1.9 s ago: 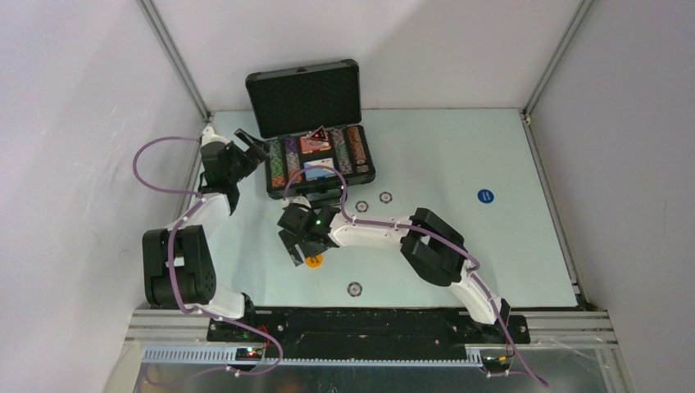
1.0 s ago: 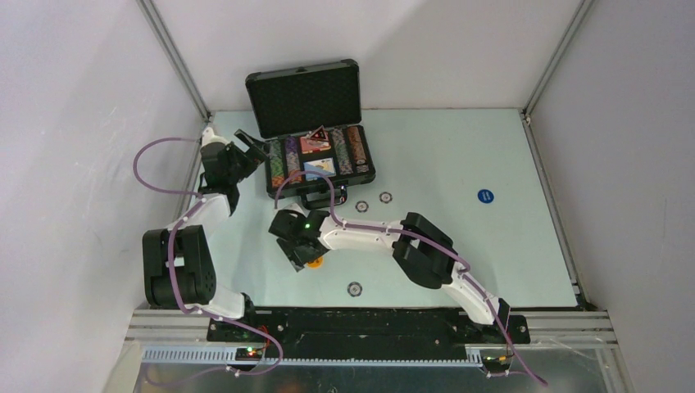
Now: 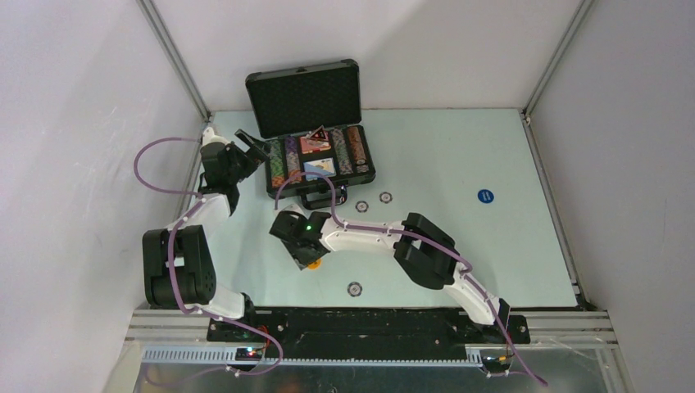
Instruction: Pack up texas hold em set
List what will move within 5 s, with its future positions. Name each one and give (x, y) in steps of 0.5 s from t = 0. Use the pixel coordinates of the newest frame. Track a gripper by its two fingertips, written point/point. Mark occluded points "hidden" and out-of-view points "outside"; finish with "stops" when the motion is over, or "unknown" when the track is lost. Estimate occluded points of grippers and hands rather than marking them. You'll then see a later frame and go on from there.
orange round button: (313, 262) (323, 239) (322, 199) (311, 183) (314, 212) (319, 238) (319, 238) (319, 239) (321, 238) (322, 229) (326, 209)
robot's right gripper: (307, 262)/(319, 254) (317, 240)/(330, 233) (317, 192)/(331, 186) (319, 166)/(333, 161) (317, 168)/(336, 160) (310, 207)/(333, 196) (309, 238)/(332, 227) (310, 244)/(330, 233) (314, 240)/(328, 233) (316, 235)/(329, 227) (312, 171)/(327, 165)

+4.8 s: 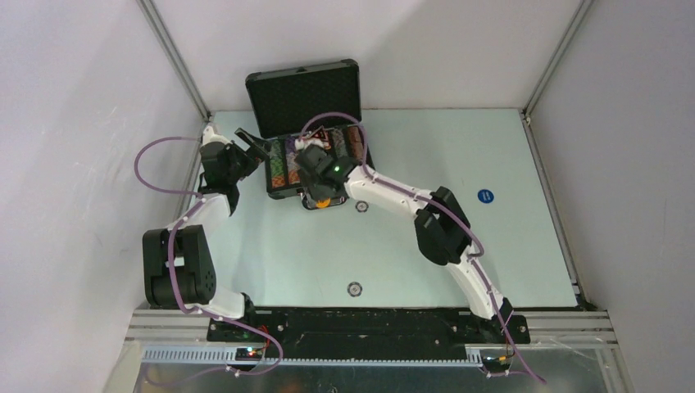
orange round button: (321, 201) (337, 227) (337, 227) (337, 227) (341, 232) (368, 265) (409, 294) (417, 292) stops
robot's right gripper: (315, 198)/(329, 192) (321, 161)/(340, 155) (325, 219)/(345, 210) (324, 227)/(344, 218) (329, 228)/(344, 221) (331, 226)/(343, 220) (322, 191)/(335, 186) (373, 233)/(397, 227) (399, 256)/(425, 256) (406, 279)/(429, 280) (404, 288)/(426, 290)

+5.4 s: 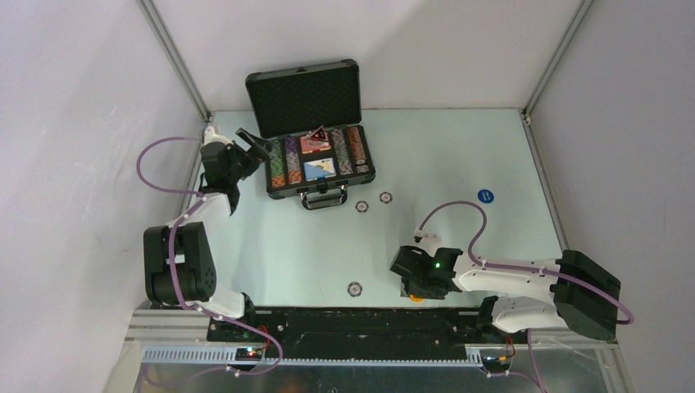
orange round button: (417, 294) (417, 294) (414, 294) (413, 294) (411, 295) (408, 295) (405, 294) (401, 291) (424, 278) (433, 274) (433, 274)
robot's right gripper: (407, 292)/(427, 294) (408, 291)/(426, 292) (405, 290)/(423, 290) (403, 290)/(422, 290) (403, 292)/(420, 291) (399, 293)/(419, 292) (399, 295)/(415, 293) (395, 291)/(410, 289) (381, 259)/(393, 257) (411, 262)/(436, 262) (421, 271)/(446, 273)

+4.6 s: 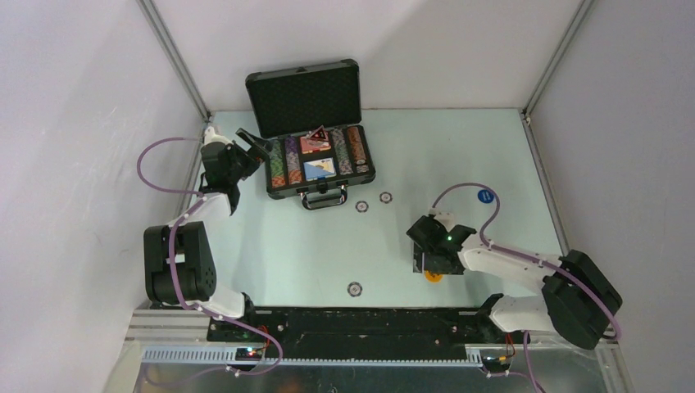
orange round button: (433, 274) (433, 274) (431, 275) (431, 275) (430, 273) (426, 270) (425, 268) (425, 268) (418, 265) (404, 259) (395, 257)
robot's right gripper: (421, 268)/(448, 270) (421, 271)/(444, 273) (424, 269)/(441, 270) (423, 270)/(442, 272) (424, 271)/(440, 273) (411, 260)/(425, 260) (386, 244)/(407, 242) (414, 267)/(439, 268) (416, 267)/(433, 268) (403, 258)/(417, 258) (365, 240)/(378, 239)

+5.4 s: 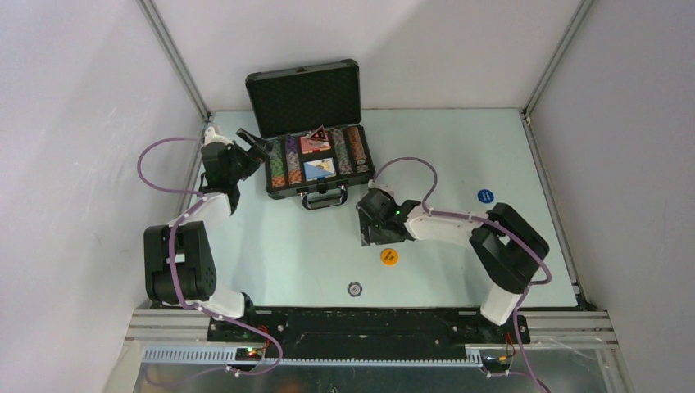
orange round button: (389, 256) (389, 256) (389, 256) (386, 254) (380, 251) (375, 244) (362, 218) (336, 175) (332, 170) stops
robot's right gripper: (366, 242)/(387, 239) (378, 254)/(397, 252) (380, 258)/(396, 256) (381, 258)/(395, 255) (372, 251)/(386, 247) (370, 242)/(383, 239) (358, 220)/(371, 216) (331, 176)/(344, 172) (324, 168)/(336, 164) (321, 168)/(337, 162) (404, 144)/(427, 147)

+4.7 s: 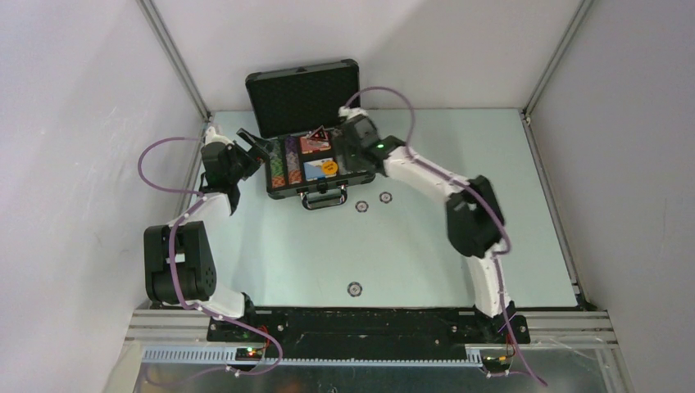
blue round button: hidden (485, 196) (485, 196) (485, 196) (473, 193) (448, 191) (447, 190) (446, 190) (445, 191) (437, 197) (425, 207)
robot's right gripper: (344, 165)/(363, 160) (462, 165)/(484, 176) (480, 185)/(499, 199) (480, 187)/(496, 199) (473, 189)/(483, 195) (439, 195)/(452, 198) (424, 193)/(442, 196) (449, 173)/(463, 180) (448, 181)/(456, 184) (442, 190)/(450, 193) (418, 202)/(426, 204)

